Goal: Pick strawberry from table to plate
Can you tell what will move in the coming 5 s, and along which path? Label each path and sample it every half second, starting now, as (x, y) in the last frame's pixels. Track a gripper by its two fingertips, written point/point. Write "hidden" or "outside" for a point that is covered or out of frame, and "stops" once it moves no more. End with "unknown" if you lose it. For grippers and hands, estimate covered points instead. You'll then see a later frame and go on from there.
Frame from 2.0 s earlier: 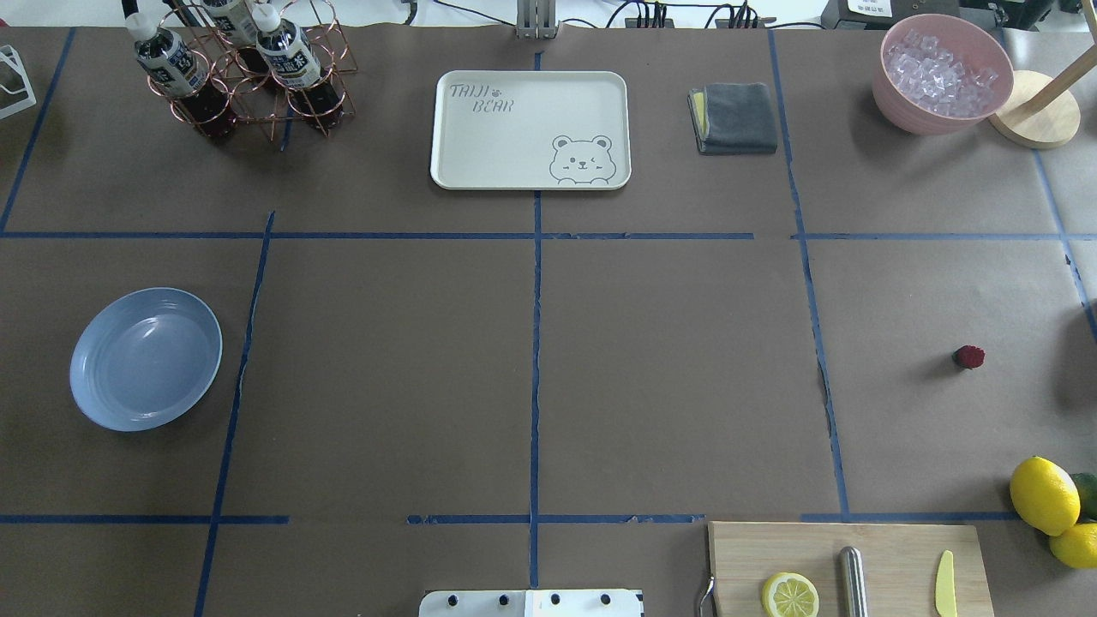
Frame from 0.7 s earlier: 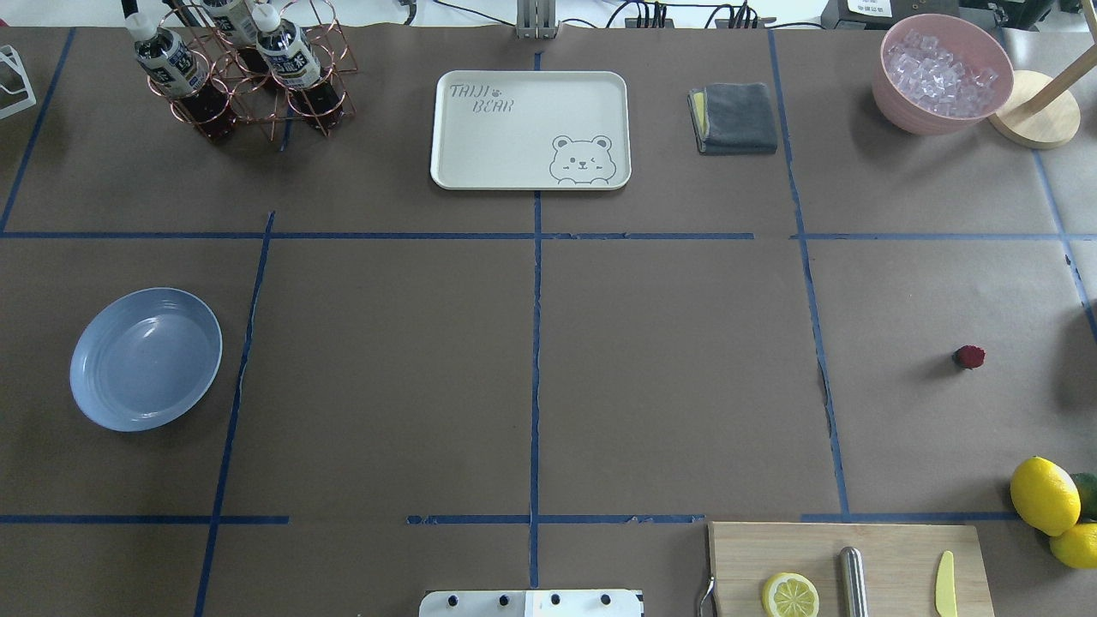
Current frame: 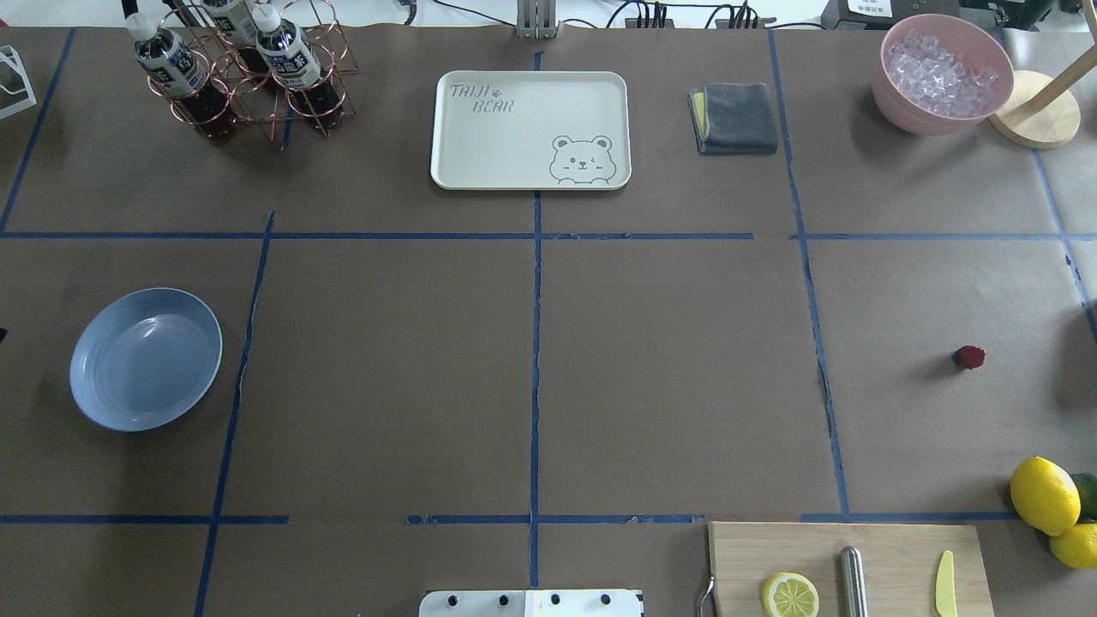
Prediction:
blue plate: (146, 358) (146, 358) (146, 358) (202, 324) (300, 290) (490, 335) (537, 351) stops
robot's left gripper: outside (24, 356)/(67, 369) (53, 357)/(92, 367) (104, 344)/(106, 345) (226, 304)/(228, 304) (428, 362)/(430, 361) (466, 374)/(468, 373) (470, 370)/(486, 364) (463, 352)/(509, 333) (459, 346)/(507, 325) (458, 346)/(506, 325)
robot's right gripper: outside outside outside outside outside outside outside outside (1011, 308)/(1065, 297) (938, 343)/(995, 337) (942, 360)/(996, 355)

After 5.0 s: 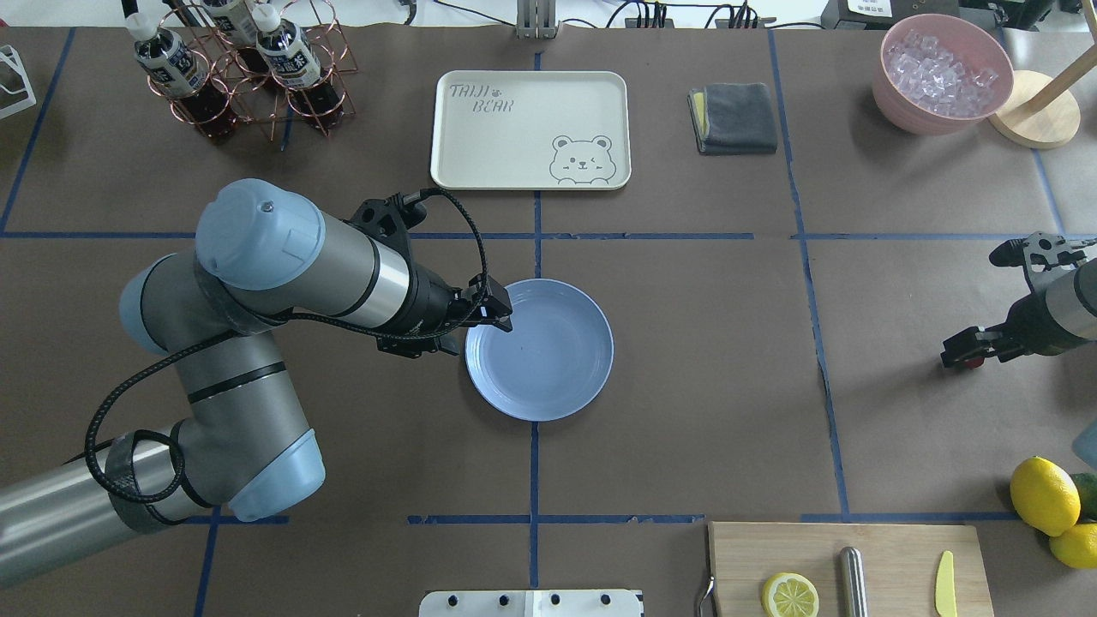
red strawberry: (968, 357) hidden hidden (567, 338) hidden hidden hidden hidden hidden (538, 353) (538, 353)
robot's left gripper: (458, 346)/(506, 325) (457, 345)/(505, 323) (434, 331)/(482, 310) (351, 331)/(399, 315) (307, 326)/(358, 309) (308, 324)/(362, 307) (311, 325)/(365, 307) (310, 325)/(365, 307) (310, 327)/(365, 308) (275, 332)/(336, 317) (127, 300)/(191, 306)
robot's right gripper: (942, 360)/(996, 355) (950, 358)/(970, 356) (829, 321)/(850, 322) (619, 331)/(641, 337) (525, 343)/(546, 349) (519, 353)/(540, 360) (522, 354)/(543, 360) (526, 355)/(547, 361) (513, 343)/(566, 359) (631, 323)/(695, 339) (841, 299)/(908, 301)

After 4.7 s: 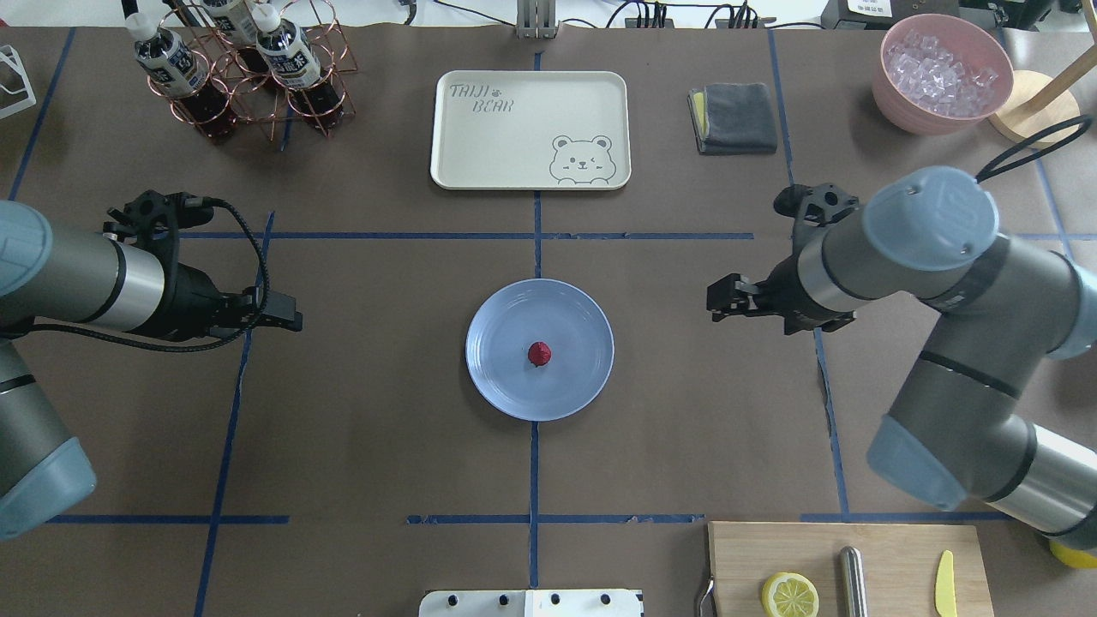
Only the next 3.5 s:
robot's left gripper: (231, 328)/(293, 321) (35, 290)/(98, 306) outside outside outside outside outside outside
robot's right gripper: (718, 314)/(783, 326) (934, 291)/(1000, 286) outside outside outside outside stops

